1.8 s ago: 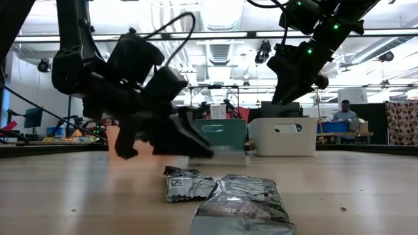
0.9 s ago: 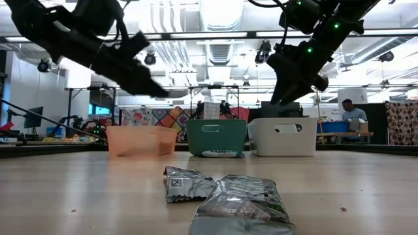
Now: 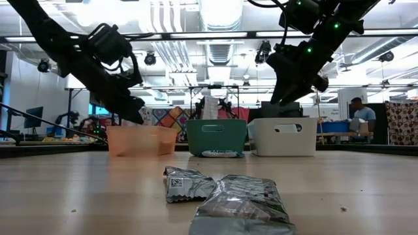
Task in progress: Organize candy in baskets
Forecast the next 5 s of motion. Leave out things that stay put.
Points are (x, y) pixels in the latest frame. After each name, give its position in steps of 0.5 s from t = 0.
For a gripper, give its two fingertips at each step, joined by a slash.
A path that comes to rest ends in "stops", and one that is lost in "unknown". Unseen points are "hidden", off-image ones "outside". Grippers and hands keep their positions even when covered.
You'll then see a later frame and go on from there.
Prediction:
red candy packet: hidden hidden hidden hidden hidden hidden hidden hidden (370, 91) (295, 87) (230, 89)
robot's left gripper: (137, 120)/(141, 122) (138, 117)/(143, 119) (152, 98)/(155, 100) (155, 88)/(158, 89) (155, 90)/(157, 91) stops
robot's right gripper: (273, 102)/(281, 104) (272, 101)/(280, 106) (264, 73)/(271, 84) (281, 40)/(288, 55) (417, 75)/outside outside outside outside outside (262, 98)/(263, 99) (215, 88)/(215, 88)

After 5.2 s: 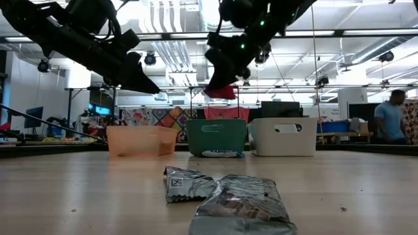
red candy packet: (219, 91) (218, 110) hidden hidden hidden hidden hidden hidden hidden hidden hidden
brown Hershey's chocolate bar: (188, 185) (188, 185) (188, 185) (188, 185) (188, 185) (188, 185) (188, 185) (190, 184) (201, 180) (213, 154) (210, 149)
robot's left gripper: (155, 91)/(158, 91) (158, 87)/(161, 85) (159, 73)/(157, 70) (141, 75)/(129, 70) (150, 88)/(133, 85) (160, 127)/(140, 132) (179, 148)/(154, 162) (191, 163)/(166, 181) (184, 177)/(177, 182) (187, 176)/(187, 176) (185, 178)/(185, 178)
robot's right gripper: (210, 91)/(211, 91) (209, 112)/(209, 111) (207, 112)/(209, 111) (218, 97)/(220, 97) (265, 69)/(263, 73) (350, 29)/(342, 41) outside outside/(412, 36) outside/(403, 43) (363, 28)/(341, 45) (283, 101)/(268, 98)

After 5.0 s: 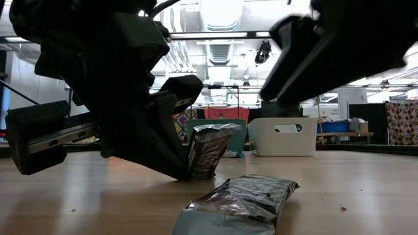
brown Hershey's chocolate bar: (210, 149) (210, 149) (203, 146) (197, 140) (198, 140) (223, 96) (244, 69) (260, 94) (276, 119) hidden hidden
robot's left gripper: (185, 178)/(185, 178) (185, 177)/(185, 177) (186, 176)/(186, 176) (186, 175)/(186, 175) (185, 174)/(181, 177) (167, 163)/(157, 169) (154, 95)/(145, 98) (140, 48)/(135, 47) (131, 59)/(126, 58) (134, 60)/(130, 58) (139, 47)/(135, 44)
robot's right gripper: (283, 101)/(268, 98) (245, 138)/(229, 131) (227, 131)/(212, 124) (212, 125)/(210, 124) (213, 123)/(213, 123) (231, 80)/(231, 80) (247, 56)/(247, 56) (268, 93)/(268, 93) (276, 115)/(276, 115) (275, 112)/(278, 111) (269, 76)/(271, 78)

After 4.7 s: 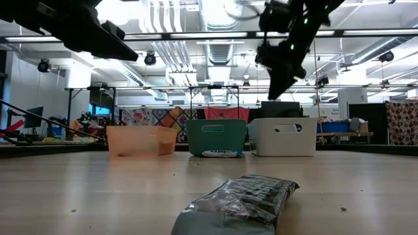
white and blue Hershey's bar: (221, 154) (221, 154) (221, 154) (221, 154) (221, 154) (221, 154) (221, 154) (221, 154) (218, 153) (216, 153) (210, 154)
robot's left gripper: (136, 57)/(131, 56) (139, 43)/(135, 39) (134, 40)/(130, 33) (141, 43)/(140, 38) (144, 46)/(144, 42) (144, 46)/(144, 42) (144, 47)/(143, 43) (144, 47)/(143, 43) (143, 49)/(142, 46) stops
robot's right gripper: (272, 100)/(275, 99) (277, 65)/(278, 69) (315, 60)/(314, 66) (274, 113)/(275, 114) (236, 130)/(237, 130) (239, 137)/(240, 137) (238, 137)/(239, 137) (237, 136)/(238, 136) (234, 151)/(236, 151) (224, 144)/(226, 144) (223, 156)/(224, 156)

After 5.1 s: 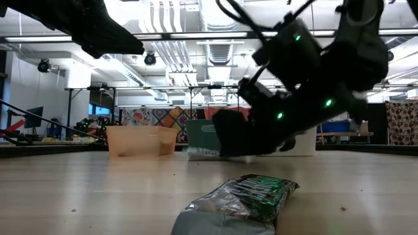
white and blue Hershey's bar: (209, 154) (211, 157) (211, 157) (211, 157) (210, 157) (200, 152) (190, 147) (176, 111) (162, 76) (150, 47) (150, 54)
robot's left gripper: (142, 50)/(142, 47) (142, 50)/(142, 47) (144, 48)/(143, 45) (144, 46)/(143, 44) (145, 45)/(144, 42) (146, 42)/(145, 40) (140, 57)/(139, 54) (141, 57)/(134, 49) (143, 46)/(135, 38) (143, 32)/(141, 30) (143, 31)/(143, 31)
robot's right gripper: (223, 154)/(225, 154) (256, 121)/(257, 121) (251, 119)/(251, 118) (232, 140)/(234, 135) (223, 157)/(227, 151) (211, 169)/(215, 164) (211, 151)/(211, 151) (193, 98)/(193, 98) (172, 58)/(172, 58) (169, 54)/(169, 55) (168, 53)/(171, 60)

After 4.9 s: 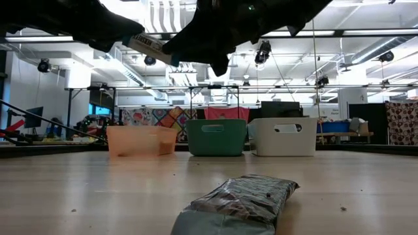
brown Hershey's chocolate bar: (235, 207) (235, 207) (235, 207) (235, 207) (235, 207) (235, 207) (235, 207) (235, 207) (225, 206) (211, 200) (216, 187)
white and blue Hershey's bar: (151, 48) (147, 77) (144, 106) hidden hidden hidden hidden hidden hidden hidden hidden
robot's left gripper: (143, 31)/(143, 31) (145, 52)/(145, 52) (145, 95)/(145, 95) (141, 111)/(141, 111) (142, 107)/(146, 109) (162, 79)/(163, 75) (166, 45)/(164, 38) stops
robot's right gripper: (168, 52)/(169, 56) (196, 68)/(203, 74) (202, 62)/(208, 68) (203, 64)/(209, 70) (212, 65)/(214, 74) (253, 47)/(237, 59) (268, 91)/(241, 97) (285, 115)/(244, 121) (281, 189)/(237, 180) (264, 189)/(232, 182) (253, 181)/(244, 180)

